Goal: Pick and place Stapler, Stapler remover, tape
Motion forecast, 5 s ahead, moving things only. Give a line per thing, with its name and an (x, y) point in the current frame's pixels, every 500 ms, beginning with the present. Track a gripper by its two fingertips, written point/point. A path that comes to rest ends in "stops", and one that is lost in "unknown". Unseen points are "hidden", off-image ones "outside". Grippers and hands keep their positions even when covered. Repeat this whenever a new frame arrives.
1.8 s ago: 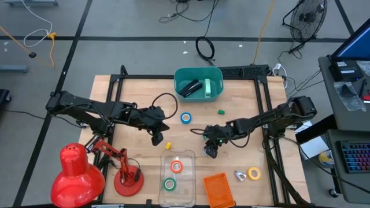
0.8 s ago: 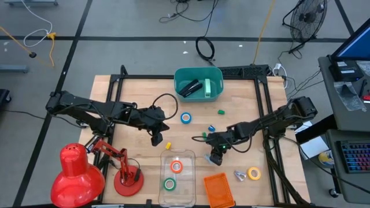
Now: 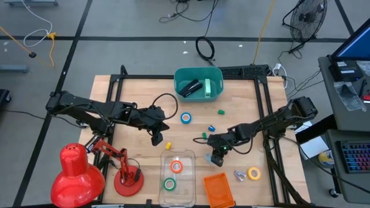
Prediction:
silver staple remover: (210, 157) (208, 158) (220, 174) (218, 182) (213, 186) (214, 188) (216, 190) stops
robot's right gripper: (212, 158)/(212, 157) (210, 158)/(210, 158) (220, 169)/(220, 169) (221, 188)/(221, 188) (215, 186)/(215, 186) (215, 186)/(215, 186) (214, 186)/(215, 185) (214, 180)/(215, 179) (211, 162)/(212, 160) (208, 142)/(209, 141) (211, 126)/(213, 124)

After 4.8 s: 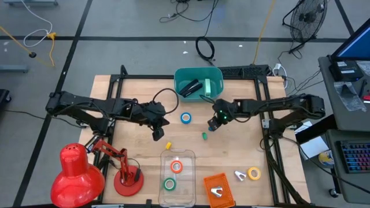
robot's right gripper: (211, 123)/(213, 122) (211, 123)/(215, 120) (221, 116)/(227, 111) (221, 113)/(225, 106) (222, 115)/(226, 108) (222, 116)/(226, 110) (222, 115)/(224, 113) (220, 118)/(220, 118) (217, 122)/(217, 122) (217, 119)/(220, 116) (215, 116)/(220, 112)

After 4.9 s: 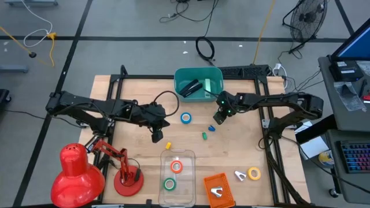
robot's right gripper: (217, 116)/(221, 112) (214, 116)/(218, 113) (217, 116)/(218, 116) (207, 103)/(208, 102) (204, 72)/(205, 72) (196, 87)/(197, 87) (196, 95)/(198, 94) (193, 96)/(198, 92) (187, 79)/(192, 76) (204, 106)/(207, 101) (210, 125)/(213, 120)

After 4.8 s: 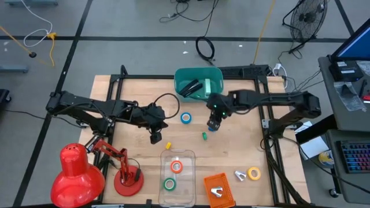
small blue stapler: (212, 128) hidden hidden hidden hidden (200, 119) (198, 86) hidden hidden hidden hidden
robot's right gripper: (210, 120)/(213, 115) (213, 127)/(216, 123) (210, 129)/(215, 124) (208, 131)/(212, 126) (209, 131)/(212, 128) (203, 126)/(204, 125) (200, 79)/(202, 78) (209, 85)/(211, 85) (214, 84)/(216, 83) (212, 83)/(215, 82) (210, 83)/(215, 82)

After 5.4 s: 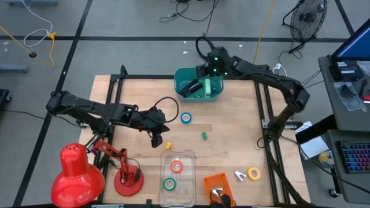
robot's left gripper: (170, 130)/(170, 130) (175, 126)/(175, 126) (178, 118)/(178, 118) (178, 118)/(178, 118) (178, 116)/(178, 116) (178, 112)/(180, 114) (174, 110)/(178, 113) (175, 116)/(178, 119) (175, 116)/(178, 119) stops
robot's right gripper: (197, 70)/(201, 70) (194, 95)/(196, 93) (225, 128)/(227, 124) (232, 144)/(233, 142) (221, 138)/(221, 136) (218, 133)/(219, 132) (218, 132)/(218, 130) (223, 149)/(223, 147) (226, 147)/(227, 145) (210, 137)/(214, 132) (200, 137)/(206, 131)

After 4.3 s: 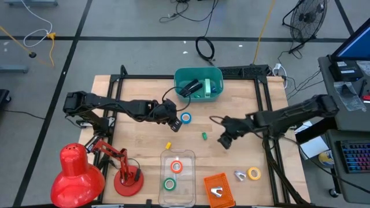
robot's left gripper: (175, 117)/(178, 120) (175, 117)/(178, 121) (173, 119)/(175, 123) (171, 119)/(173, 123) (171, 119)/(173, 124) (171, 120)/(173, 125) (171, 121)/(172, 126) (170, 123)/(172, 128) (170, 124)/(172, 129) (170, 115)/(172, 120) (169, 114)/(171, 118)
robot's right gripper: (218, 141)/(221, 137) (207, 138)/(212, 133) (199, 137)/(206, 131) (202, 135)/(209, 131) (204, 134)/(205, 134) (198, 130)/(199, 130) (197, 135)/(202, 131) (196, 139)/(204, 133) (197, 138)/(202, 134) (195, 135)/(196, 134) (200, 92)/(201, 91)

